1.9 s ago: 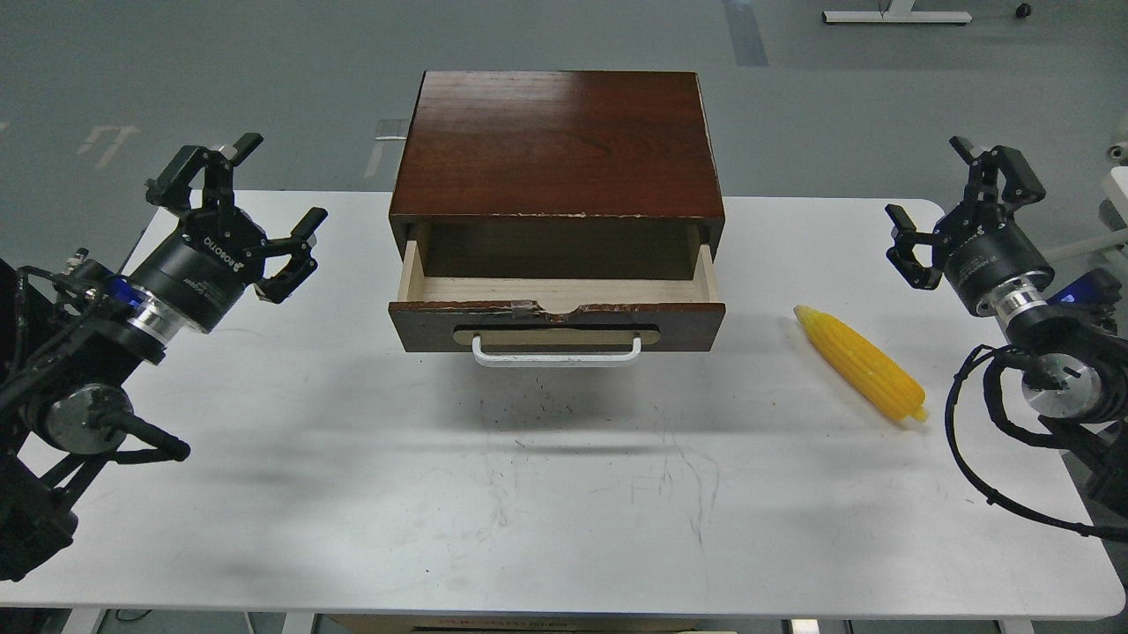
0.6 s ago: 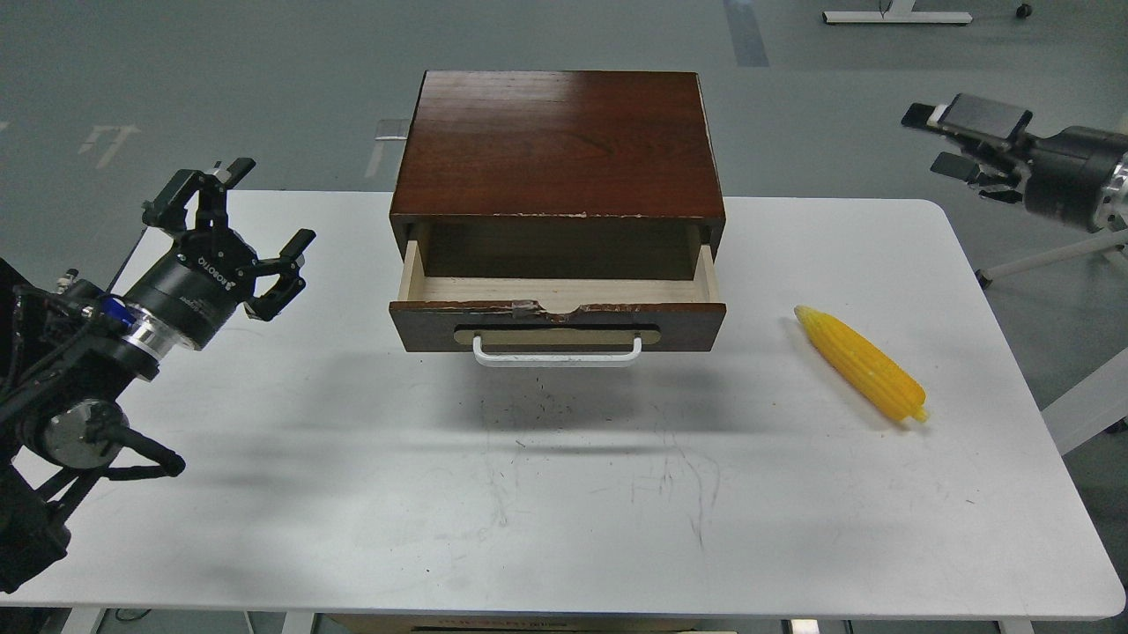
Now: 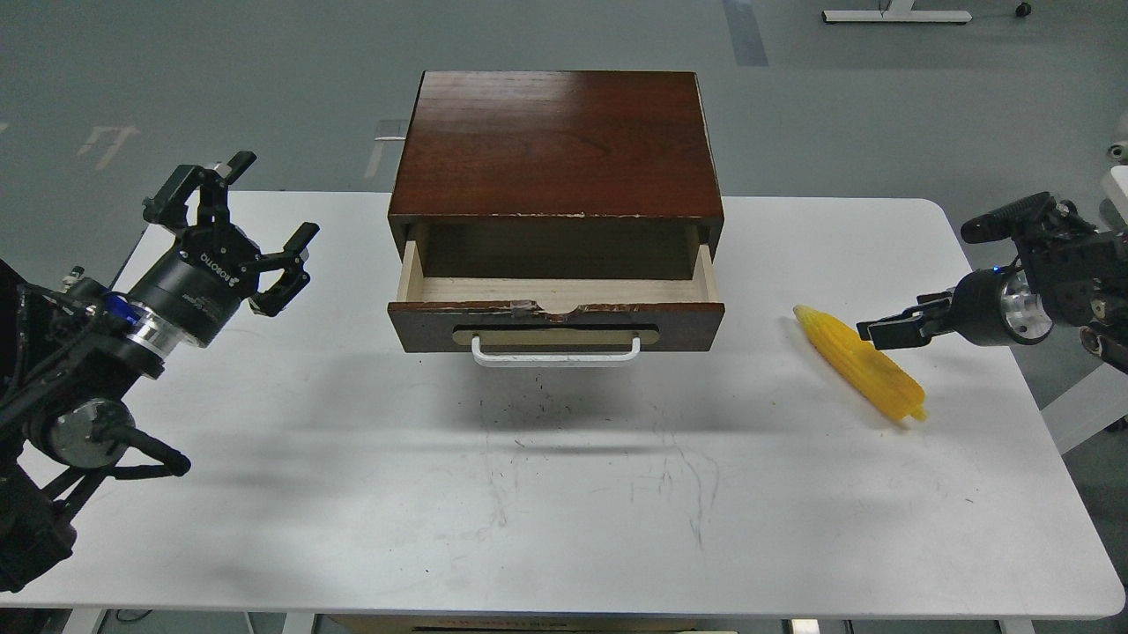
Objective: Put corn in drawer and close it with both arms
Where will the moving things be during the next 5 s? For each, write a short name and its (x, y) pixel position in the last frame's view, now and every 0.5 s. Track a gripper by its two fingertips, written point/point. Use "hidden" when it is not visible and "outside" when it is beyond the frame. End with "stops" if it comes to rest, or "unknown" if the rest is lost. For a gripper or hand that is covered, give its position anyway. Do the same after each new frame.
yellow corn cob: (860, 365) (860, 365) (832, 265) (713, 123) (585, 214) (576, 255) (561, 268) (552, 273) stops
robot's left gripper: (237, 149)/(301, 213) (238, 148)/(301, 212) (243, 148)/(305, 213) (237, 142)/(300, 207) (228, 139)/(291, 205) (226, 140)/(289, 206) (233, 142)/(295, 207) (231, 141)/(293, 207) (233, 138)/(296, 204) (286, 96)/(316, 160) (518, 196)/(518, 196)
robot's right gripper: (861, 333)/(916, 310) (835, 372)/(853, 364) (822, 260)/(826, 257) (684, 129)/(688, 124) (586, 220)/(588, 215) (576, 276)/(578, 251) (564, 286)/(572, 210) (538, 134)/(587, 85) (807, 19)/(798, 89) (916, 121)/(873, 188) (902, 138)/(862, 203)

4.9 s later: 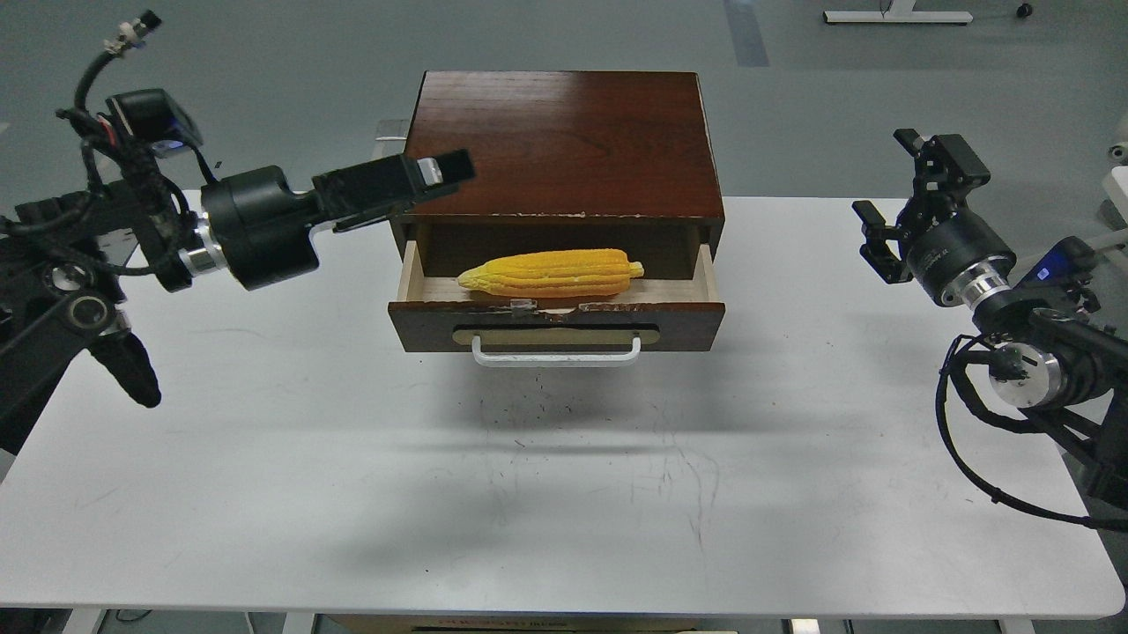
yellow corn cob: (552, 273) (552, 273) (552, 273) (552, 273) (552, 273) (552, 273) (552, 273) (552, 273) (551, 262) (550, 248) (550, 237)
wooden drawer with white handle: (557, 296) (557, 296) (557, 296) (557, 296) (557, 296) (557, 296) (557, 296) (557, 296) (555, 284) (554, 270) (555, 258)
robot's left gripper: (492, 173)/(490, 174) (602, 265)/(602, 265) (633, 359)/(633, 359) (606, 403)/(606, 403) (578, 416)/(578, 416) (553, 391)/(553, 391) (543, 371)/(543, 371) (543, 364)/(543, 364) (536, 352)/(536, 352) (531, 331)/(531, 331) (521, 315)/(521, 315)

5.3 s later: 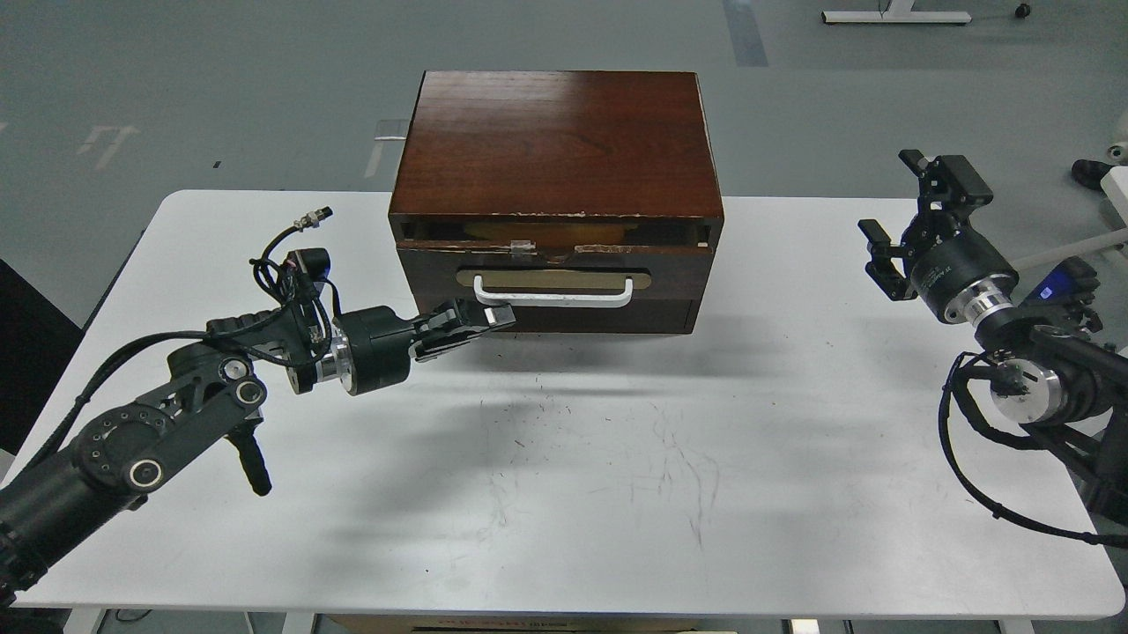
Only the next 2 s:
robot's left gripper: (512, 305)/(512, 305) (516, 286)/(516, 286) (505, 281)/(505, 281) (508, 276)/(508, 276) (533, 305)/(533, 305)

